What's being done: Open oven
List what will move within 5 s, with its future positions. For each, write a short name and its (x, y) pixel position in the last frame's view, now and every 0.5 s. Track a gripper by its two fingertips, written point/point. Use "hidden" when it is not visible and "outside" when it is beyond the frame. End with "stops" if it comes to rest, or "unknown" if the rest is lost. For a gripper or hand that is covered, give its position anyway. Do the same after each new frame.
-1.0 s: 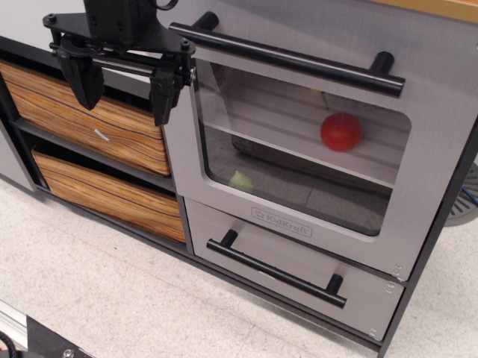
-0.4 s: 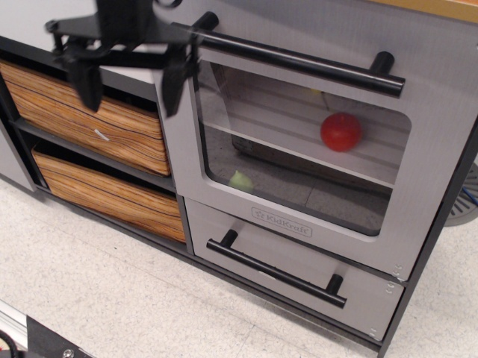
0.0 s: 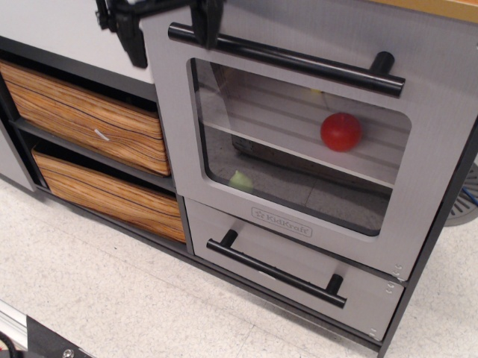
gray oven door with window and black handle: (302, 127) (302, 127) (302, 127) (301, 129) (292, 134) (280, 141) (271, 148) (271, 149) (270, 151) (265, 194) (280, 236)
black robot gripper: (141, 67)/(208, 48) (157, 50)/(215, 17) (181, 72)/(232, 35) (178, 84)/(231, 45) (150, 97)/(211, 60) (69, 116)/(143, 86) (0, 175)/(70, 157) (0, 161)/(28, 148) (0, 145)/(10, 137) (16, 189)/(98, 181) (60, 235)/(142, 226)

